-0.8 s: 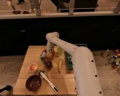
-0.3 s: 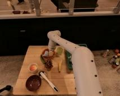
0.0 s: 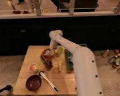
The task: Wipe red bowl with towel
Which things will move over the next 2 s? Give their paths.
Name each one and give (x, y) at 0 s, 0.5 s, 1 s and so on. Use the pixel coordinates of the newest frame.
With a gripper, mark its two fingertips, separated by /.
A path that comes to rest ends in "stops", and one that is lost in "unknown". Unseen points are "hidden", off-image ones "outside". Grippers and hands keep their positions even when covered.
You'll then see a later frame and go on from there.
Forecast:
small grey towel: (48, 53) (48, 52) (46, 52) (45, 53) (46, 54)
robot's right gripper: (51, 55)/(51, 55) (51, 54)/(51, 53) (49, 53)/(49, 52) (48, 55)/(48, 55) (48, 57)/(47, 56)

